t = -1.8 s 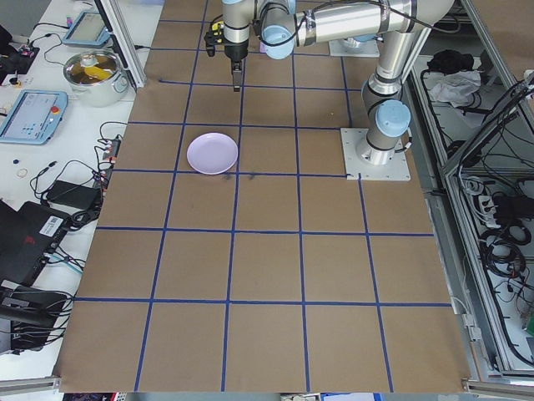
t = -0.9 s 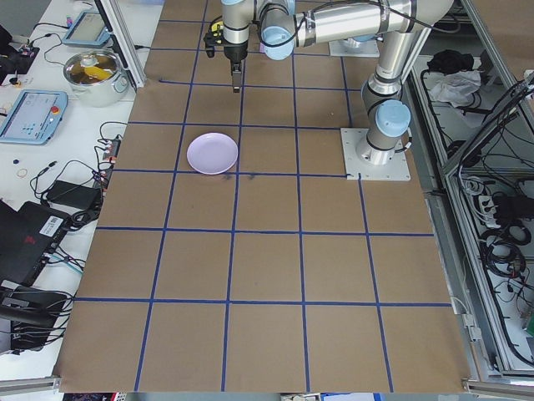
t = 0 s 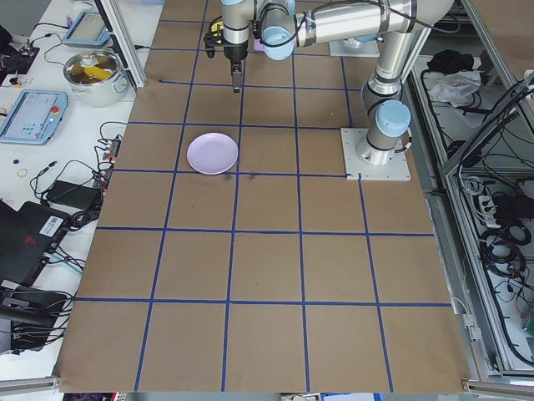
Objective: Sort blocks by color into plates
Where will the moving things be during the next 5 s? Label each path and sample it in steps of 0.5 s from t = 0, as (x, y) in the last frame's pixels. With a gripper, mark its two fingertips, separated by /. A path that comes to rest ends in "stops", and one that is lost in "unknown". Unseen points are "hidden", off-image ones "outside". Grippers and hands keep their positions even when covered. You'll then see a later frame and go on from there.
purple block: (260, 43) (264, 63) (268, 83) (269, 89) (270, 92) (270, 92) (270, 92) (269, 92) (269, 91) (269, 91) (253, 101)
left gripper: (236, 93)/(237, 87) (236, 92)/(237, 86) (236, 91)/(237, 85) (237, 93)/(237, 87) (243, 88)/(242, 82) (252, 78)/(252, 73) (261, 83)/(262, 78) (265, 87)/(267, 83) (266, 90)/(267, 85) (267, 93)/(268, 88) (251, 103)/(252, 98)
right gripper: (260, 43)/(260, 38) (265, 64)/(264, 59) (269, 84)/(268, 78) (262, 81)/(261, 75) outside outside outside outside outside outside outside

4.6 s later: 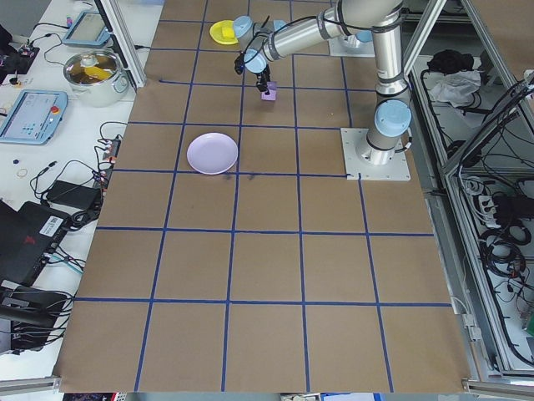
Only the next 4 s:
purple block: (269, 91) (248, 104) (227, 117) (212, 135) (206, 149) (204, 156) stops
left gripper: (267, 94)/(268, 89) (246, 107)/(247, 101) (225, 120)/(225, 114) (209, 139)/(209, 133) (204, 149)/(204, 142) (204, 149)/(204, 141) (213, 114)/(213, 107) (222, 86)/(223, 81) (230, 69)/(231, 64)

